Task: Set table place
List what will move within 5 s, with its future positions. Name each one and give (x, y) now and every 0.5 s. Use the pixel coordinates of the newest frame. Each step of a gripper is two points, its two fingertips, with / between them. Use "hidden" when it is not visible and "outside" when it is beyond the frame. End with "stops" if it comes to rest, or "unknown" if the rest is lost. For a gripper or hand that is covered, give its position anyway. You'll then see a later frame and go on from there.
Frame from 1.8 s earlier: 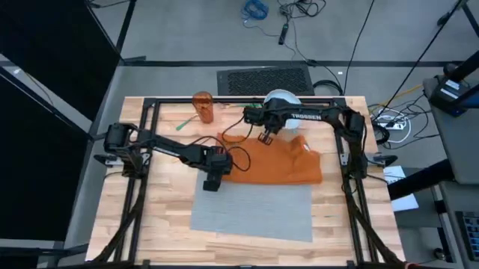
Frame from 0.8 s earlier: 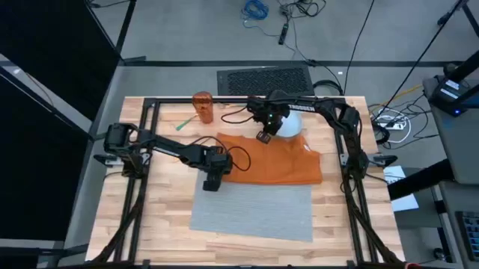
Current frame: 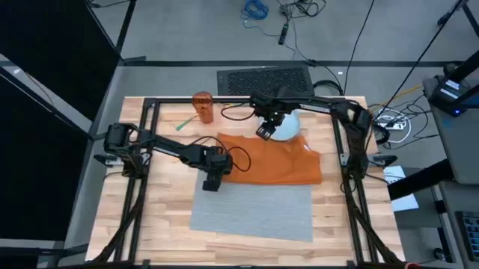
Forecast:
orange cloth napkin: (269, 160) (269, 160) (269, 160) (269, 160) (269, 160) (270, 159) (269, 160) (265, 162) (258, 163) (252, 163) (247, 164)
gray placemat: (254, 193) (254, 193) (254, 193) (254, 193) (254, 193) (255, 191) (254, 191) (249, 194) (244, 195) (239, 196) (234, 198)
left gripper: (221, 177)/(222, 174) (221, 177)/(222, 174) (221, 177)/(222, 174) (221, 177)/(222, 174) (221, 177)/(222, 174) (222, 175)/(223, 172) (222, 175)/(222, 172) (217, 177)/(218, 174) (211, 179)/(212, 176) (206, 182)/(207, 179) (202, 185)/(203, 182)
right gripper: (266, 126)/(274, 131) (281, 144)/(288, 144) (296, 162)/(302, 157) (308, 179)/(313, 169) (311, 187)/(315, 178) (306, 196)/(308, 187) (297, 195)/(301, 189) stops

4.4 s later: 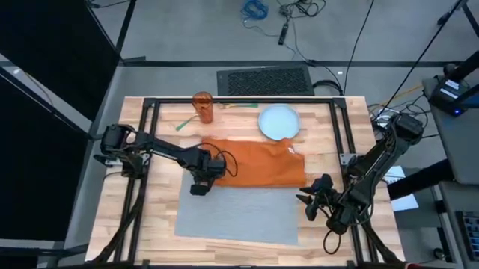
orange cloth napkin: (253, 163) (248, 163) (245, 164) stops
gray placemat: (239, 196) (235, 197) stops
left gripper: (207, 182)/(207, 179) (203, 184)/(204, 181) (200, 186)/(201, 183) stops
right gripper: (296, 196)/(299, 189) (297, 195)/(300, 189) (300, 194)/(304, 188) (303, 193)/(308, 187) (300, 190)/(306, 185) (298, 189)/(304, 183) (296, 187)/(302, 179) (290, 185)/(298, 178) (282, 185)/(289, 181) (281, 182)/(284, 182) (281, 181)/(283, 181)

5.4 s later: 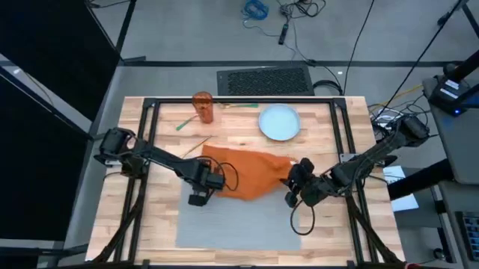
orange cloth napkin: (249, 173) (252, 175) (254, 178) (254, 179) (252, 180) (249, 180) (245, 180) (241, 180) stops
gray placemat: (240, 204) (246, 207) (251, 211) (254, 213) stops
left gripper: (207, 191)/(207, 188) (209, 194)/(211, 187) (211, 198)/(215, 187) (212, 195)/(216, 180) (210, 185)/(212, 164) (205, 175)/(204, 149) (186, 163)/(181, 138) (168, 152)/(158, 126) stops
right gripper: (279, 179)/(281, 179) (277, 180)/(280, 180) (276, 182)/(278, 181) (274, 182)/(277, 181) (274, 181)/(276, 180) (269, 180)/(271, 179) (248, 181)/(250, 180) (227, 182)/(228, 180) (222, 179)/(224, 177) (213, 179)/(215, 178) (213, 185)/(215, 183)

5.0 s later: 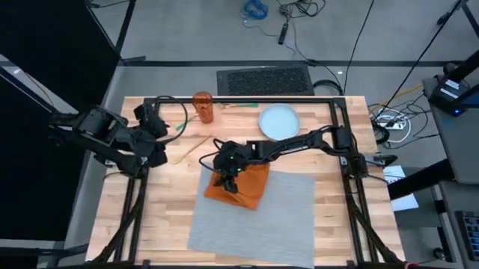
left gripper: (165, 152)/(157, 126) (167, 154)/(159, 129) (171, 161)/(165, 136) (175, 161)/(168, 135) (176, 161)/(169, 136) (177, 161)/(170, 137) (179, 168)/(176, 143) (180, 162)/(177, 137) stops
right gripper: (213, 185)/(215, 183) (220, 185)/(219, 171) (231, 200)/(228, 182) (253, 199)/(253, 187) (256, 195)/(258, 184) (258, 192)/(263, 181) (251, 164)/(254, 155) (257, 159)/(261, 152) (253, 158)/(256, 153) (250, 158)/(252, 155) (249, 158)/(250, 156)

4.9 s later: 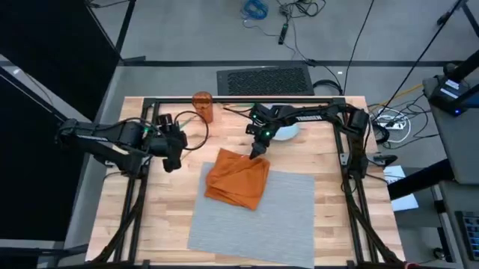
right gripper: (249, 159)/(251, 157) (248, 152)/(249, 151) (245, 159)/(245, 157) (243, 162)/(242, 160) (242, 161)/(241, 160) (239, 161)/(238, 160) (239, 160)/(238, 158) (237, 159)/(236, 157) (235, 155)/(234, 154) stops

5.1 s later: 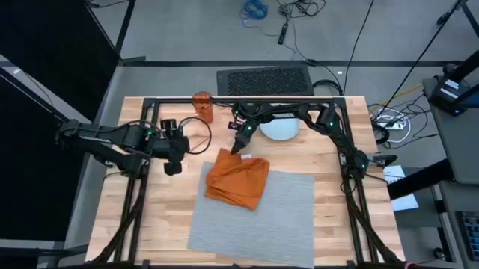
right gripper: (232, 155)/(231, 153) (232, 156)/(230, 155) (235, 156)/(233, 155) (236, 155)/(234, 154) (235, 156)/(233, 155) (235, 158)/(233, 157) (236, 159)/(232, 158) (239, 160)/(231, 159) (242, 160)/(231, 160) stops

